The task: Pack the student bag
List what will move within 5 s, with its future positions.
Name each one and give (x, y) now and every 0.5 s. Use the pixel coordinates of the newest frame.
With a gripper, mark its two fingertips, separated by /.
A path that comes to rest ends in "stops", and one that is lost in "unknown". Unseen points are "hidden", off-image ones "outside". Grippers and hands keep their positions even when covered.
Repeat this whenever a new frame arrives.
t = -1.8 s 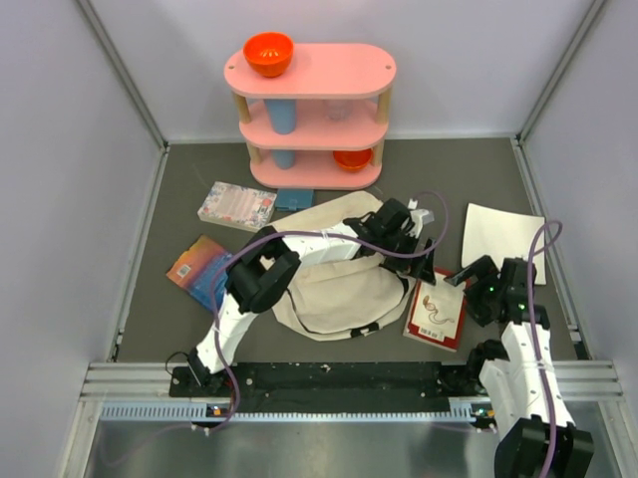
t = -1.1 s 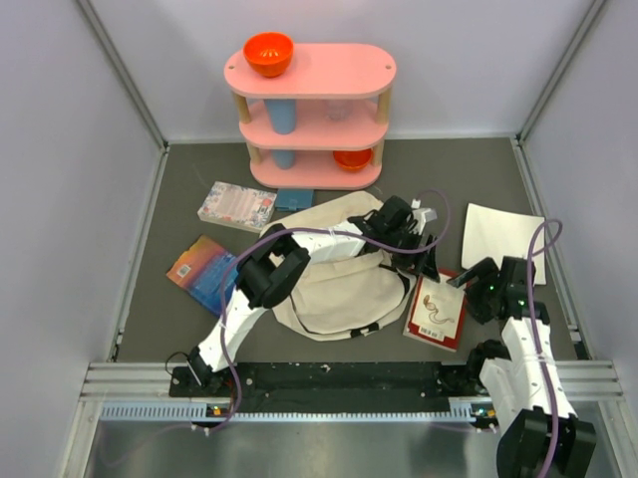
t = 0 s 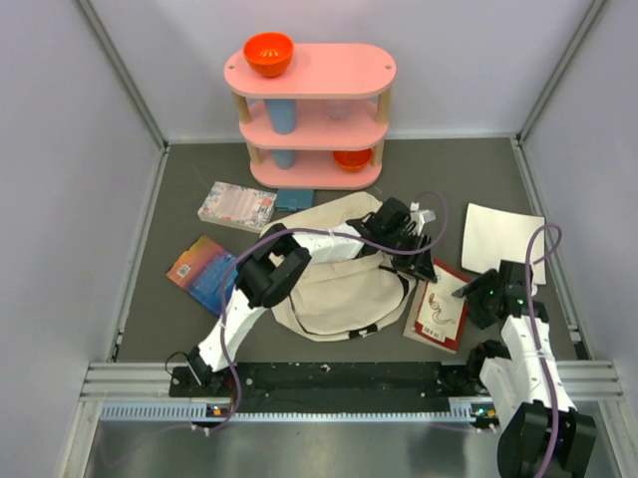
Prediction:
red and cream book: (438, 306) (439, 286) (438, 266) (426, 243) (416, 235) (407, 239) (401, 238) (396, 238) (391, 241) (385, 238) (360, 224)
robot's left gripper: (427, 279)/(437, 280) (435, 278)/(435, 278) (427, 227)/(427, 227) (416, 219)/(416, 219) (405, 219)/(405, 219) (401, 221)/(401, 221) (381, 214)/(396, 222) (375, 209)/(390, 216) (389, 211)/(390, 220) (388, 218)/(388, 219) (339, 197)/(341, 197)
robot's right gripper: (455, 294)/(466, 312) (451, 288)/(466, 311) (453, 244)/(471, 267) (430, 233)/(445, 246) (418, 239)/(435, 248) (397, 239)/(409, 240) (400, 240)/(401, 240) (393, 235)/(394, 235) (385, 244)/(385, 244) (382, 243)/(382, 242) (382, 229)/(397, 232)

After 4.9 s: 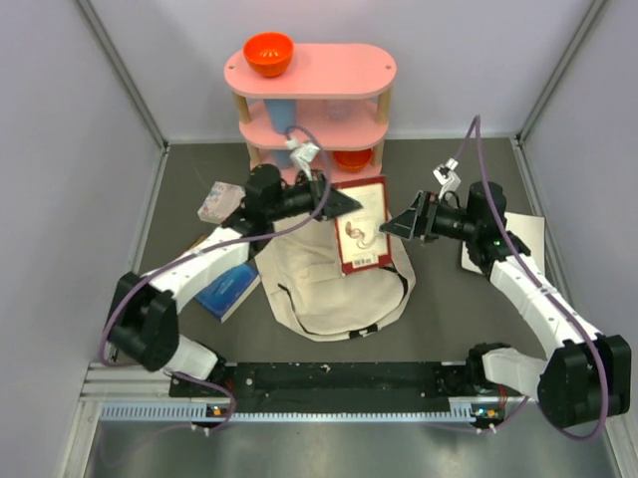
red and cream book: (362, 225) (340, 218) (327, 214) (328, 216) (330, 216) (351, 215) (407, 227) (441, 242) (449, 246) stops
robot's left gripper: (357, 202)/(359, 203) (310, 204)/(312, 203) (311, 198)/(312, 197) (314, 202)/(314, 201) (315, 202)/(316, 201) (309, 221)/(324, 213) (295, 241)/(323, 245) (347, 286)/(363, 315) (356, 303)/(369, 332) (355, 307)/(361, 319) (354, 305)/(354, 305)
robot's right gripper: (380, 227)/(395, 228) (365, 243)/(373, 253) (350, 234)/(353, 246) (343, 228)/(343, 231) (338, 231)/(338, 234) (350, 233)/(350, 233) (411, 242)/(413, 243) (441, 257)/(443, 258) (443, 258)/(445, 260) stops

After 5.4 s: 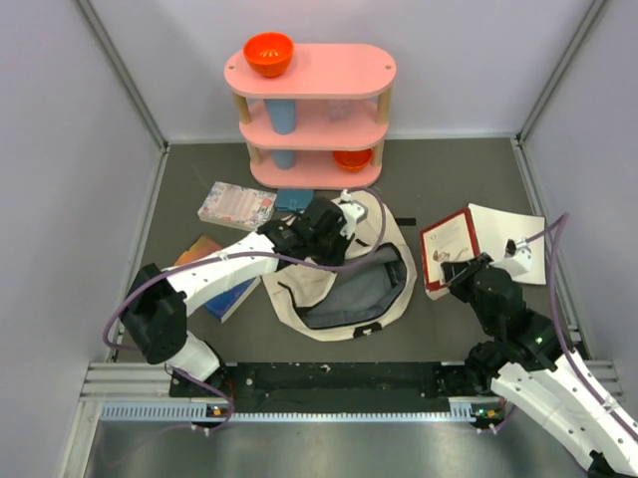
red and cream book: (451, 252) (415, 262) (392, 276) (384, 265) (377, 254) hidden hidden (361, 244) (361, 244) (361, 244) hidden
cream backpack: (340, 267) (343, 263) (345, 258) stops
robot's left gripper: (343, 263)/(343, 263) (352, 235)/(352, 235) (356, 217)/(356, 217) (362, 215)/(362, 215) (366, 213)/(366, 213) (367, 213)/(367, 213) (367, 212)/(367, 212) (364, 213)/(364, 213) (363, 215)/(363, 215) (366, 218)/(366, 218) (368, 220)/(368, 220)
robot's right gripper: (446, 264)/(448, 266) (422, 273)/(424, 274) (398, 286)/(400, 287) (381, 271)/(382, 272) (374, 257)/(376, 258) (356, 247)/(358, 248) (346, 240)/(348, 242) (349, 242)/(363, 253) (359, 252)/(369, 260) (363, 257)/(364, 258) (345, 246)/(347, 247)

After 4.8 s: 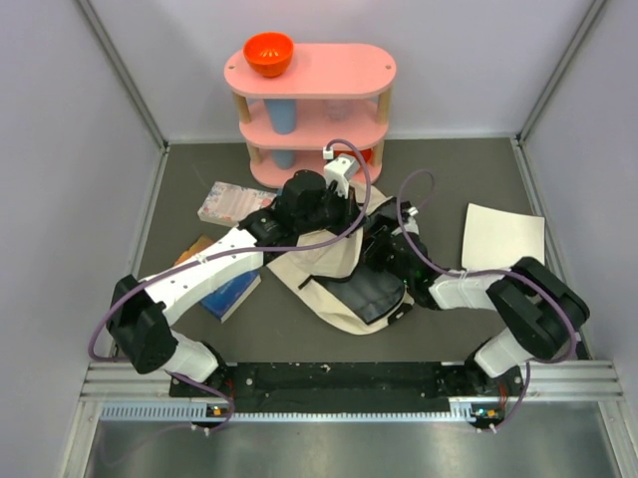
red and cream book: hidden hidden hidden (387, 268) (378, 264) (368, 261) (361, 258) hidden hidden hidden hidden
cream backpack: (345, 257) (344, 256) (345, 258) (376, 268) (375, 267) (364, 263) (354, 260) stops
robot's left gripper: (368, 220)/(368, 220) (366, 219)/(366, 219) (364, 219)/(364, 219) (365, 225)/(365, 225) (368, 231)/(368, 231) (345, 219)/(345, 219) (343, 220)/(355, 224) (344, 225)/(354, 228) (350, 226)/(357, 230) (354, 231)/(360, 233) (356, 232)/(362, 235)
robot's right gripper: (346, 246)/(348, 247) (344, 247)/(350, 252) (354, 253)/(369, 263) (384, 255)/(402, 265) (392, 265)/(413, 277) (360, 252)/(380, 263) (357, 248)/(375, 255) (369, 246)/(376, 249) (383, 243)/(395, 246) (387, 243)/(398, 247) (401, 236)/(412, 240)

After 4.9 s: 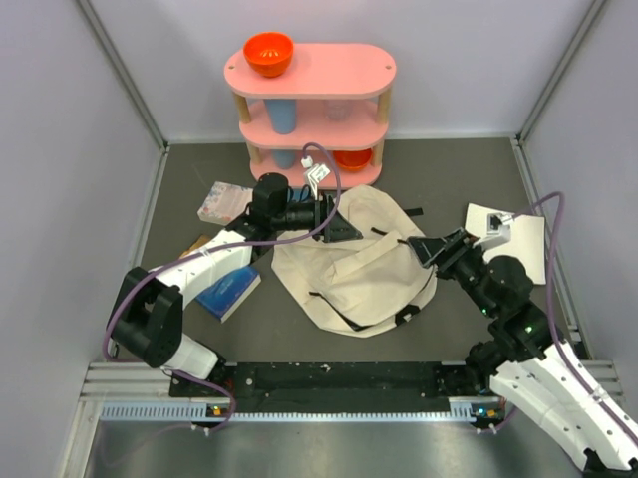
robot's left gripper: (355, 232)/(361, 234) (359, 233)/(364, 236) (361, 235)/(364, 238) (361, 237)/(364, 240) (363, 237)/(365, 241) (364, 238)/(366, 241) (365, 239)/(367, 242) (364, 240)/(366, 243) (339, 229)/(356, 235) (259, 227)/(291, 224) (187, 278)/(210, 253)
robot's right gripper: (410, 237)/(422, 242) (365, 242)/(369, 242) (362, 240)/(366, 239) (365, 238)/(370, 238) (360, 242)/(362, 242) (364, 242)/(364, 242) (366, 244)/(366, 244) (369, 248)/(369, 248) (368, 246)/(390, 246) (359, 255)/(380, 258) (303, 256)/(321, 255)

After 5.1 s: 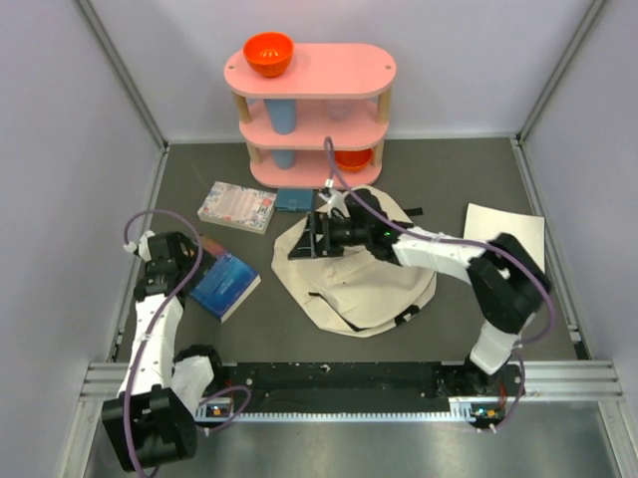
cream backpack: (355, 261) (355, 261) (355, 261) (355, 261) (358, 261) (372, 264) stops
blue and orange book: (213, 278) (215, 275) (219, 270) (221, 267) (228, 265) (246, 237) (284, 224) (314, 256) (313, 277) (310, 285) (309, 281)
robot's left gripper: (187, 288)/(209, 261) (202, 307)/(219, 278) (216, 296)/(230, 273) (221, 296)/(235, 274) (200, 274)/(220, 250) (174, 247)/(200, 223) (198, 245)/(220, 224) (259, 258)/(274, 242) (279, 273)/(293, 255) (269, 287)/(287, 271) (280, 288)/(295, 272)
robot's right gripper: (289, 257)/(306, 256) (249, 255)/(266, 253) (243, 261)/(261, 260) (254, 268)/(255, 268) (254, 269)/(255, 269) (260, 232)/(261, 232) (290, 218)/(290, 218) (324, 261)/(325, 261) (348, 272)/(369, 273) (326, 271)/(347, 270) (325, 282)/(340, 281)

